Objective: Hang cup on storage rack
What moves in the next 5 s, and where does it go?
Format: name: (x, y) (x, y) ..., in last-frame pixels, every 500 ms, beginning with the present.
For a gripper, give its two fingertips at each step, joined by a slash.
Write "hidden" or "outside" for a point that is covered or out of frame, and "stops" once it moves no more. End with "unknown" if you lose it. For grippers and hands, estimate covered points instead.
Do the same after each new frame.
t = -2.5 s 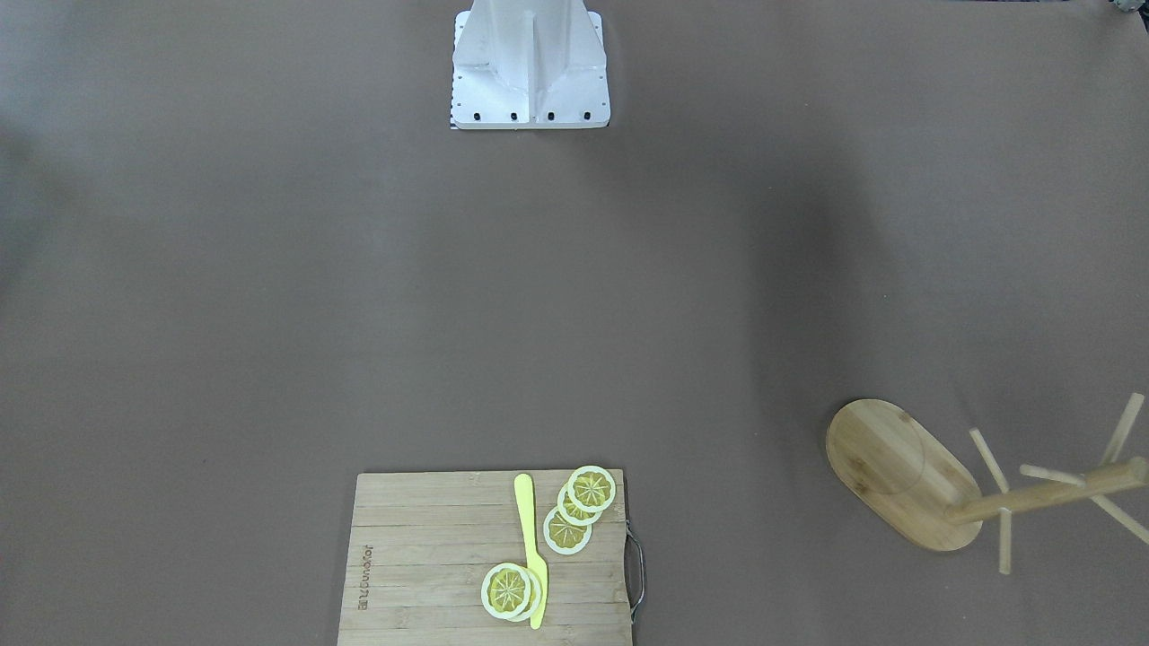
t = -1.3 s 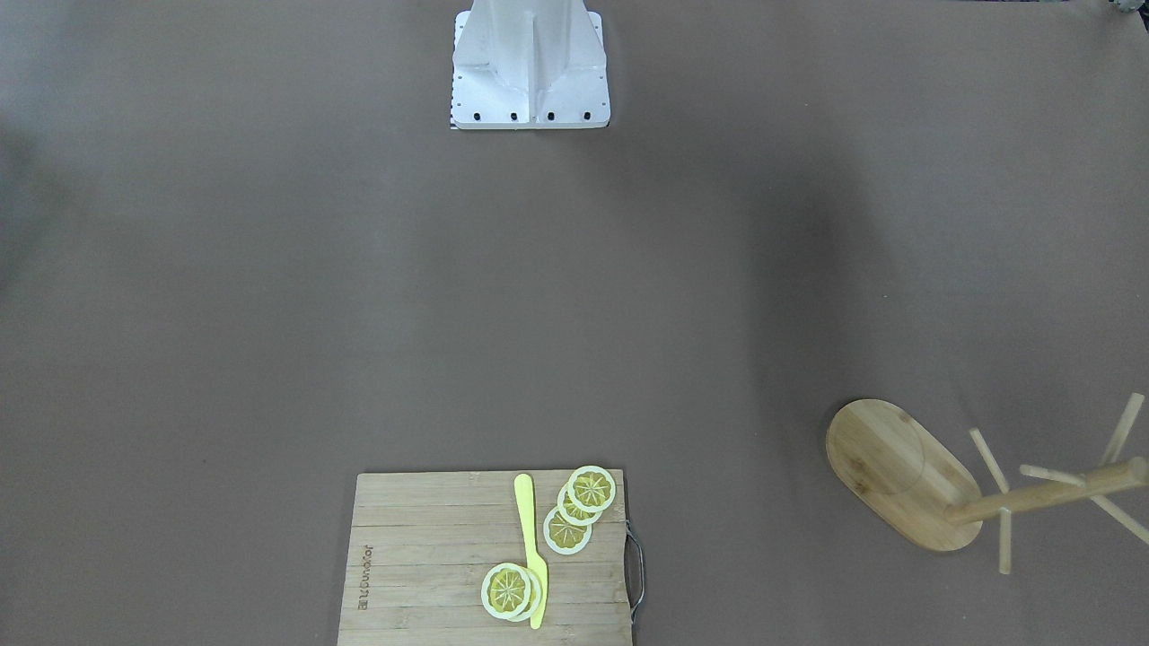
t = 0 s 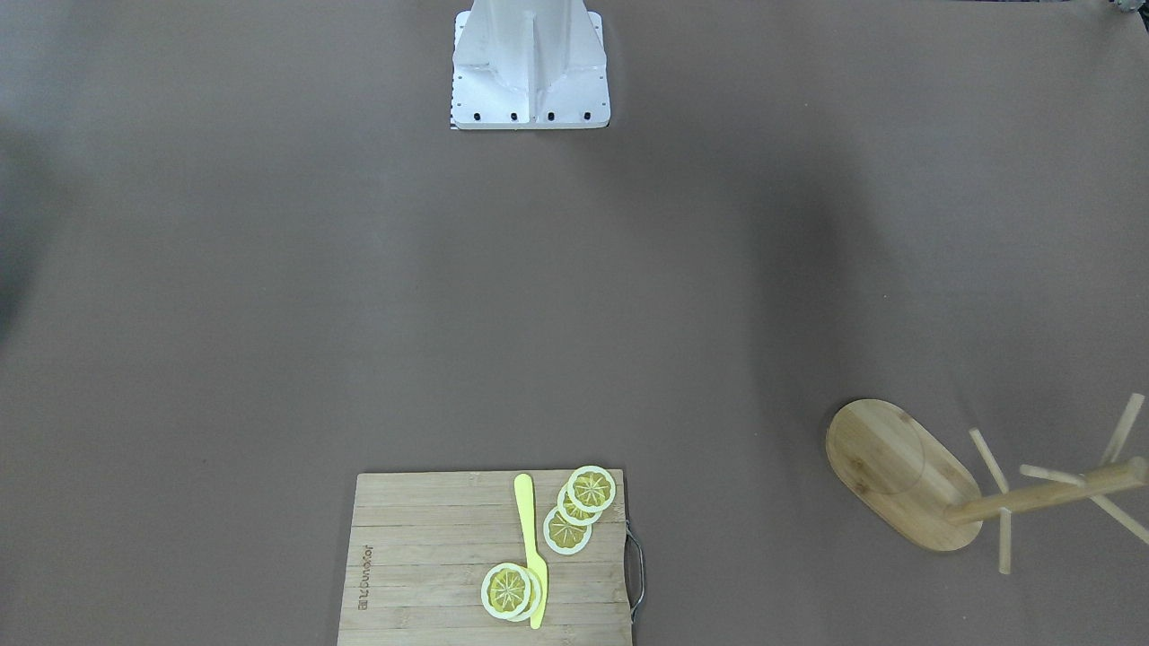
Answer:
blue mug: hidden hidden hidden (370, 288) (475, 262) (512, 269) (529, 286) (545, 303) stops
robot's left gripper: outside outside outside outside outside outside outside outside outside outside/(1099, 294) (998, 291)/(932, 259)
robot's right gripper: outside outside (150, 350)/(147, 349) (380, 271)/(377, 270) (453, 252)/(451, 250) (493, 256)/(491, 254) (518, 273)/(517, 271) (527, 290)/(525, 288) (545, 307)/(527, 272) (473, 328)/(450, 274) (319, 369)/(289, 314)

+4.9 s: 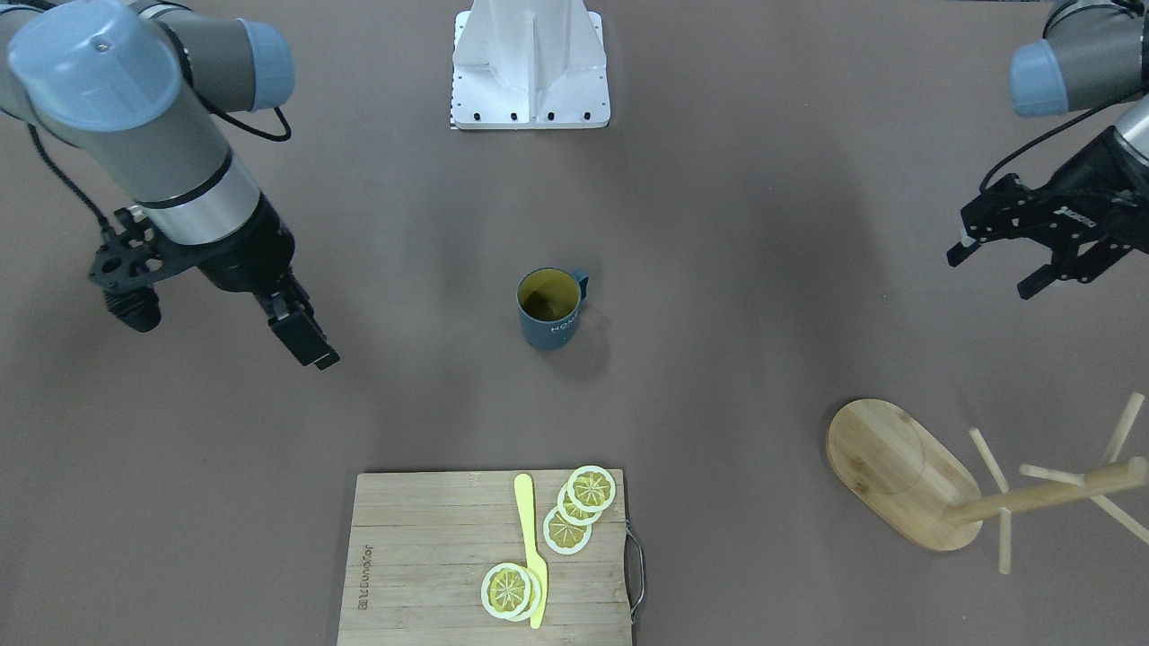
blue mug: (549, 309) (549, 309) (549, 309) (549, 309) (549, 309) (549, 309) (549, 309) (550, 307) (552, 303) (554, 299) (599, 277)
robot's left gripper: (1026, 296)/(959, 266) (838, 285)/(775, 244) (710, 294)/(656, 252) (639, 272)/(590, 231) (597, 255)/(551, 216) (601, 265)/(553, 227) (611, 289)/(563, 254) (601, 299)/(564, 272) (581, 293)/(566, 281) (580, 290)/(568, 281) (608, 244)/(596, 232)
robot's right gripper: (343, 365)/(316, 308) (205, 391)/(153, 349) (20, 439)/outside outside outside outside outside outside outside outside outside

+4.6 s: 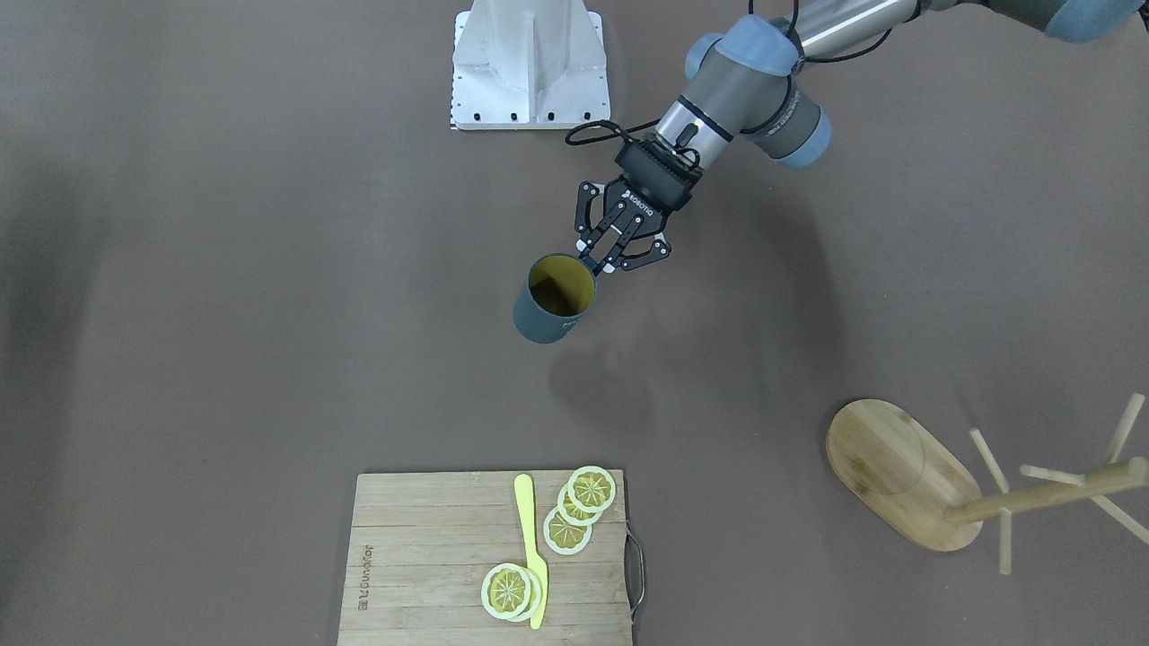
blue mug: (555, 298) (615, 270) (675, 242) (734, 214) (779, 265) (814, 319) (826, 358) (837, 396) (862, 419) (906, 423) (933, 428)
robot's left gripper: (584, 282)/(572, 272) (627, 235)/(615, 223) (715, 209)/(706, 196) (751, 200)/(746, 185) (747, 222)/(746, 207) (814, 302)/(818, 291) (808, 349)/(811, 341) (831, 368)/(833, 362) (852, 373)/(859, 369) (893, 374)/(906, 371) (901, 376)/(914, 373)

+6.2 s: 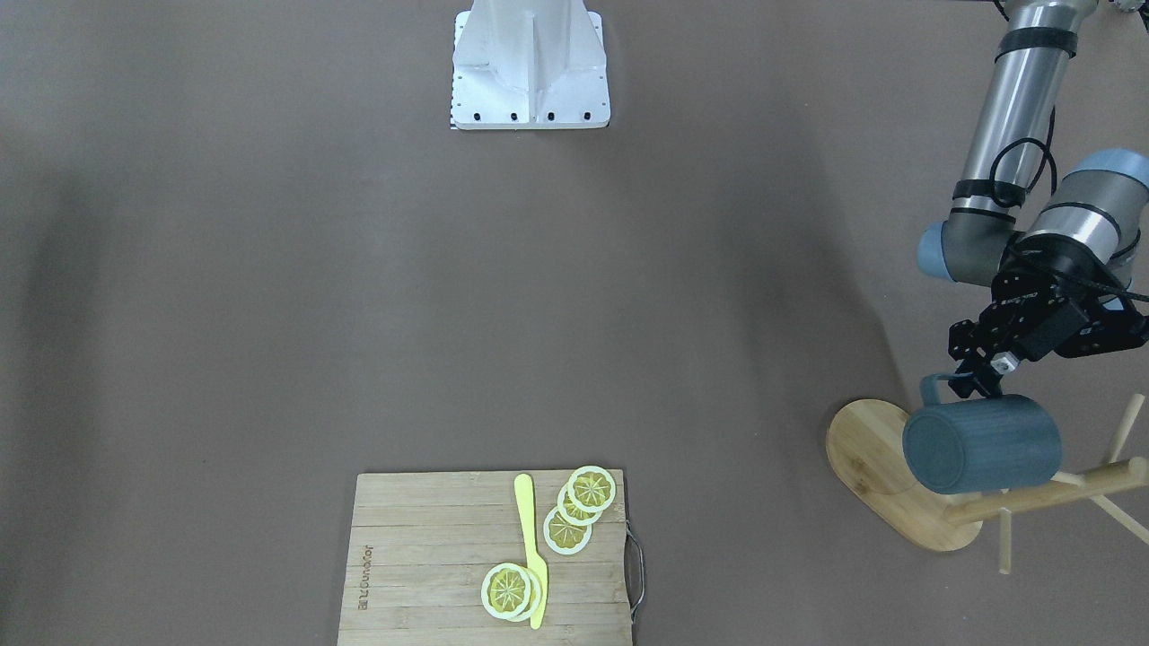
blue mug: (982, 441) (996, 443) (1011, 449) (1022, 455) (1018, 463) (1016, 469) stops
robot's left gripper: (954, 393)/(971, 391) (966, 394)/(984, 392) (990, 399)/(1009, 398) (995, 405)/(1015, 405) (1002, 409)/(1021, 409) (995, 416)/(1056, 417) (1043, 411)/(1145, 412) (1110, 354)/outside (1146, 262)/outside outside outside

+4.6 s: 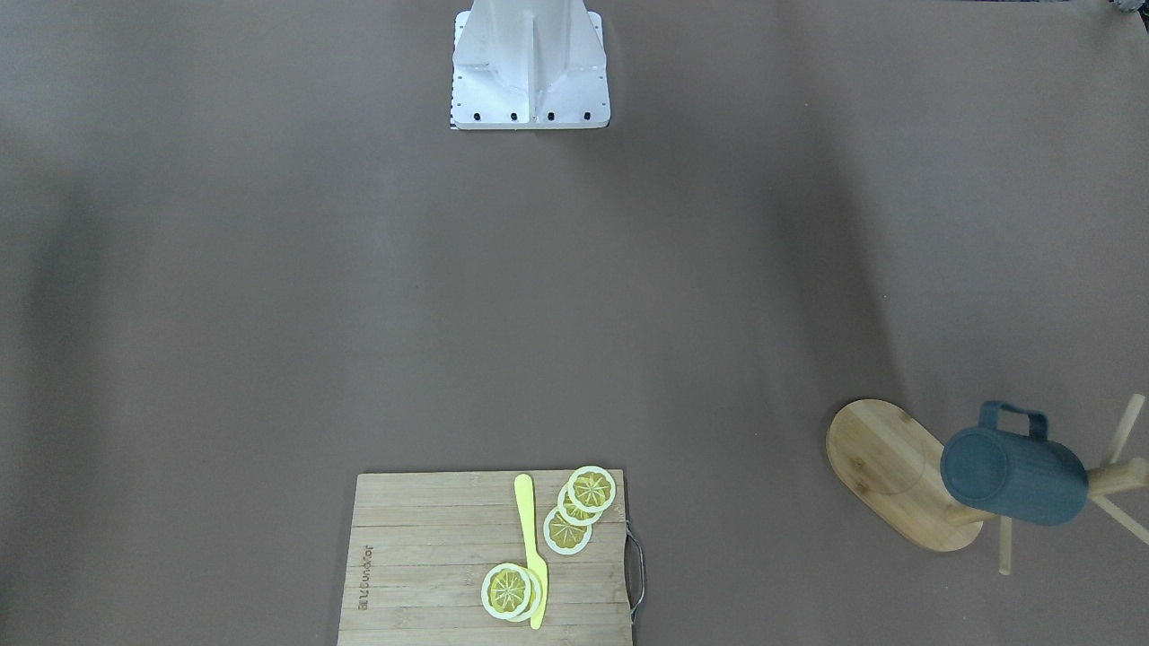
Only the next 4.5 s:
robot's left gripper: outside outside outside outside outside outside outside outside outside/(1147, 213) outside/(1144, 207)

